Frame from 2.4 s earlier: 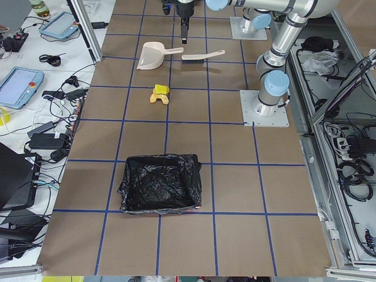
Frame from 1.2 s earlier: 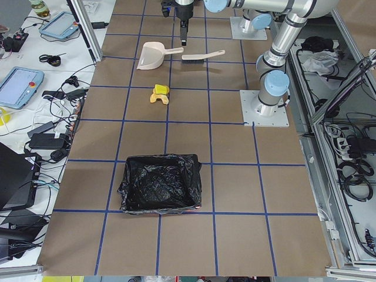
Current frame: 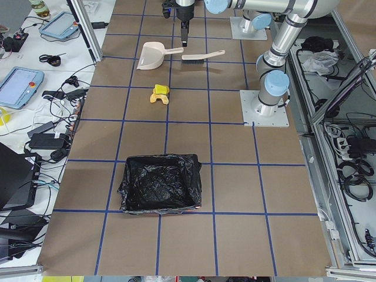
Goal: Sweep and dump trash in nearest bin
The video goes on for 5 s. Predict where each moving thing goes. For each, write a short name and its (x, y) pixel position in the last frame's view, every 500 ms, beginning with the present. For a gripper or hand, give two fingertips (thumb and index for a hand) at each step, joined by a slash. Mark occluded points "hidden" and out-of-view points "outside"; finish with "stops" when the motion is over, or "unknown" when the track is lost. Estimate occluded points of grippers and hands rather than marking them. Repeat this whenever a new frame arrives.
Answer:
beige dustpan: (155, 55) (155, 55) (155, 55) (155, 55) (155, 55) (155, 55) (155, 55) (155, 55) (155, 55) (152, 51) (149, 47)
robot's left gripper: (185, 47)/(186, 35) (185, 47)/(185, 35) (177, 49)/(178, 37) (163, 53)/(164, 42) (156, 51)/(157, 40) (160, 47)/(162, 36) (166, 48)/(169, 38) (171, 52)/(174, 43) (174, 55)/(176, 47) (176, 55)/(178, 48) (175, 52)/(176, 48)
robot's right gripper: outside outside outside outside (207, 31)/(206, 21) (210, 53)/(208, 44) (213, 56)/(211, 48) (215, 57)/(214, 51) stops

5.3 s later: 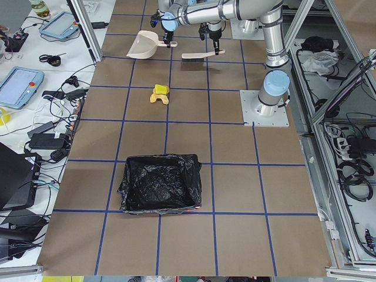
beige dustpan: (147, 45) (128, 51) (126, 69) (135, 92) (144, 107) (154, 121) stops
beige hand brush: (200, 56) (200, 55) hidden hidden hidden (186, 74) (183, 78) (179, 84) (175, 89) (174, 91) (172, 94)
robot's left gripper: (169, 48)/(170, 45) (151, 53)/(153, 49) (149, 74)/(152, 70) (156, 108)/(162, 104) (152, 138)/(159, 137) (150, 144)/(156, 144) (146, 141)/(152, 141) stops
robot's right gripper: (216, 55)/(216, 52) (216, 55)/(216, 52) (215, 54)/(215, 51) (214, 52)/(214, 50) (213, 62)/(215, 60) (205, 79)/(207, 77) (196, 91)/(198, 89) (193, 95)/(195, 92) (192, 94)/(194, 92) (193, 96)/(195, 94) (190, 99)/(192, 97)

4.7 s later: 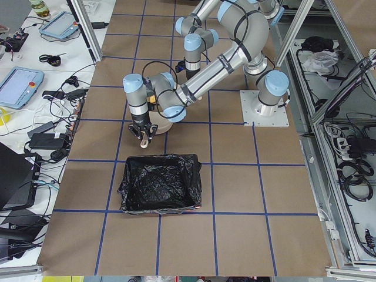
beige dustpan: (156, 123) (156, 123) (156, 123) (156, 123) (156, 123) (155, 121) (153, 117) (151, 114) (152, 135) (161, 164) (167, 185)
beige hand brush: (173, 92) (170, 96) (168, 101) (165, 106) (164, 102) (170, 90) (179, 73) (187, 55) (193, 53) stops
yellow sponge: hidden hidden hidden (155, 119) (155, 120) (155, 118) (155, 114) (155, 110) hidden hidden (176, 187)
oval golden bread roll: hidden hidden hidden hidden hidden hidden hidden (139, 113) (143, 134) (155, 164) (161, 185)
robot's left gripper: (144, 142)/(150, 142) (144, 142)/(150, 142) (144, 142)/(150, 142) (144, 142)/(150, 142) (144, 142)/(150, 142) (144, 141)/(150, 141) (144, 133)/(150, 133) (150, 139)/(157, 138) (160, 162)/(168, 160) (178, 194)/(187, 191) (190, 219)/(199, 215)
robot's right gripper: (192, 97)/(194, 95) (188, 101)/(190, 99) (185, 105)/(187, 103) (184, 107)/(184, 105) (184, 102)/(183, 99) (190, 88)/(190, 86) (197, 65)/(197, 63) (204, 53)/(204, 50) (209, 52)/(209, 49) stops

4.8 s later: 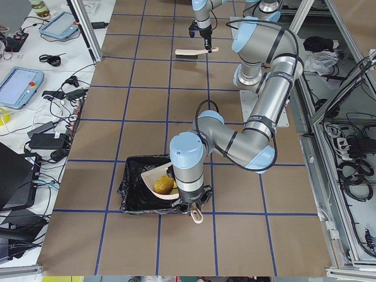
beige dustpan: (167, 184) (165, 188) (163, 188) (161, 187) (157, 182) (141, 144) (124, 105) (119, 75) (132, 60) (145, 47) (149, 50)
yellow sponge: (176, 187) hidden hidden hidden hidden hidden hidden (149, 175) stops
oval golden bread roll: (164, 184) (155, 187) (159, 180) (164, 173) (169, 167) stops
human hand: outside outside outside outside outside outside outside (19, 24)/(27, 23) (37, 15)/(45, 14) (53, 8)/(60, 6) (56, 8)/(63, 5)
robot's left gripper: (190, 213)/(198, 209) (179, 219)/(188, 216) (165, 217)/(175, 215) (166, 219)/(176, 217) (153, 202)/(163, 201) (138, 157)/(147, 157) (130, 111)/(138, 110) (137, 80)/(142, 77) (153, 56)/(156, 53) (168, 51)/(170, 48) (174, 52)/(176, 48)
robot's right gripper: (210, 53)/(210, 50) (210, 53)/(210, 51) (209, 54)/(210, 51) (208, 56)/(208, 53) (207, 58)/(207, 51) (201, 54)/(201, 47) (191, 34)/(190, 26) (186, 4)/outside outside stops

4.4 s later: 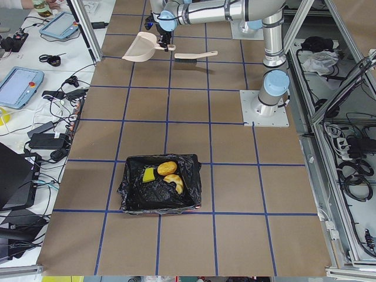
beige dustpan: (144, 47) (149, 49) (153, 52) (156, 53) stops
human hand: (53, 8)/(60, 6) (56, 8)/(63, 5) (59, 9)/(66, 4) (60, 9)/(67, 4) (60, 9)/(68, 4) (60, 9)/(68, 4) (60, 9)/(68, 4) (60, 8)/(67, 4) (57, 8)/(64, 3) (55, 7)/(61, 2) outside
robot's left gripper: (167, 52)/(169, 48) (174, 52)/(175, 48) (177, 52)/(178, 49) (177, 54)/(179, 50) (178, 54)/(179, 51) (178, 55)/(179, 51) (178, 55)/(179, 51) (175, 52)/(175, 42) (161, 51)/(163, 39) (165, 45)/(169, 34) (172, 45)/(173, 33)

